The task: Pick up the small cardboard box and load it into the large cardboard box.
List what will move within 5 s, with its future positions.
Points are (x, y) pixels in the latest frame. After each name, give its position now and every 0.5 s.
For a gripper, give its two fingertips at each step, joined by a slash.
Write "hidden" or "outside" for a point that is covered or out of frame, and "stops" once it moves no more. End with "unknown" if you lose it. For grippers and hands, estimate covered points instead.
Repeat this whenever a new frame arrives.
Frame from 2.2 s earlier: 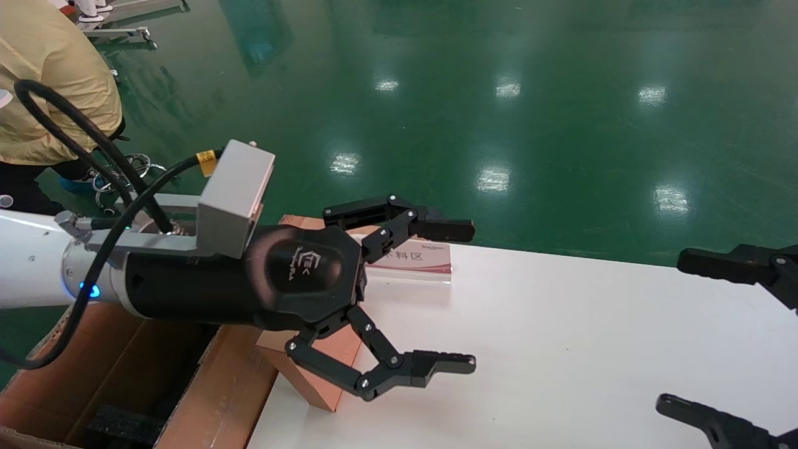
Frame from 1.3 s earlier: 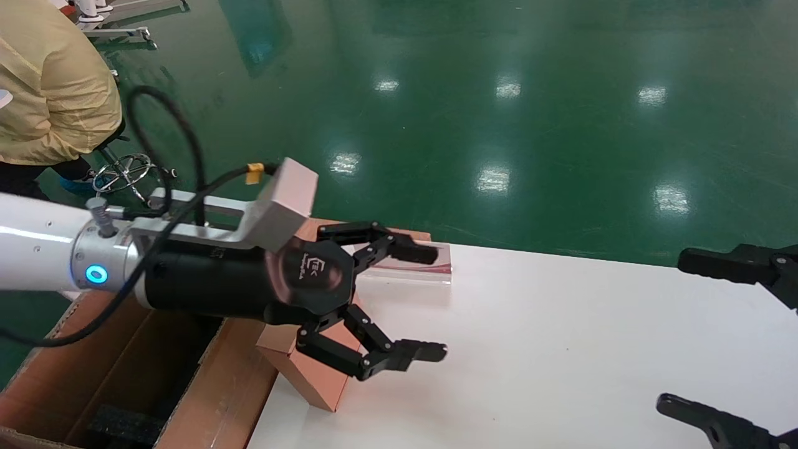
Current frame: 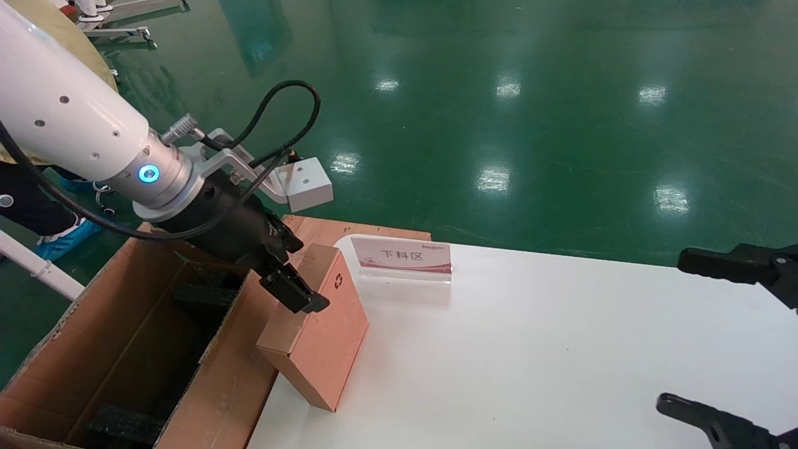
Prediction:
small cardboard box: (317, 327) (317, 327) (317, 327) (317, 327) (317, 327) (316, 326) (316, 325) (307, 256) (229, 139) (127, 155) (107, 234)
robot's left gripper: (336, 304)/(321, 254) (324, 322)/(307, 274) (322, 333)/(304, 286) (320, 334)/(303, 288) (323, 332)/(306, 286) (322, 332)/(306, 289) (321, 326)/(310, 296) (316, 248)/(307, 230) (237, 107)/(223, 88) (138, 156)/(122, 139) (117, 220)/(100, 206)

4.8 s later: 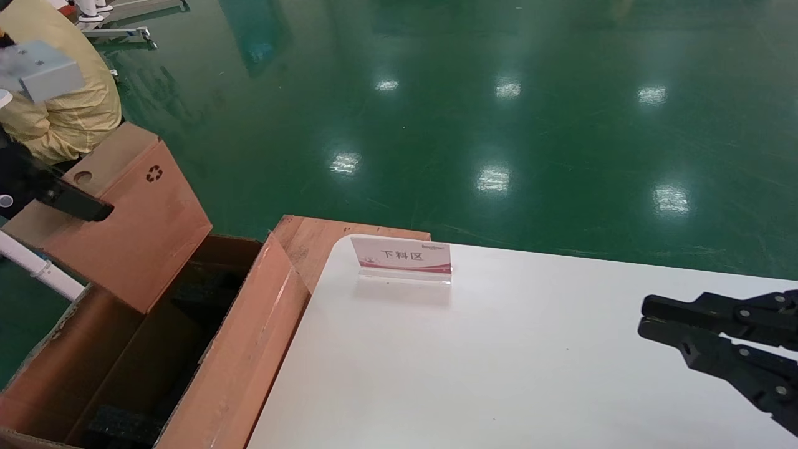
small cardboard box: (111, 216) (102, 261) (108, 280) (113, 299) (114, 315) (100, 318) (100, 320) (100, 327) (89, 339) (92, 349) (143, 358)
robot's left gripper: (126, 201)/(110, 186) (116, 247)/(98, 235) (129, 291)/(113, 280) (134, 307)/(119, 296) (124, 308)/(108, 298) (112, 309)/(97, 298) (113, 308)/(97, 297) (111, 316)/(96, 305) (102, 331)/(87, 321) (95, 339)/(81, 329) (99, 341)/(76, 326)

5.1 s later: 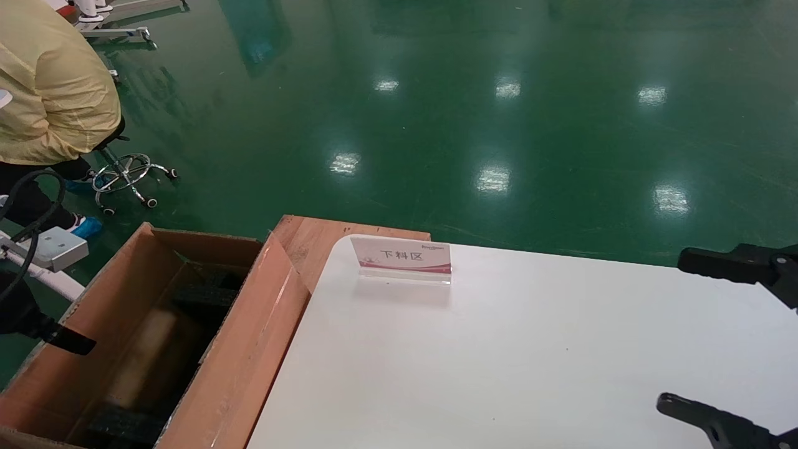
small cardboard box: (153, 360) (163, 363) (171, 365) stops
robot's left gripper: (101, 339)/(76, 321) (159, 256)/(127, 223) (220, 200)/(189, 159) (303, 237)/(285, 190) (390, 291)/(381, 232) (461, 346)/(460, 262) (480, 372)/(484, 255) (478, 373)/(482, 252) stops

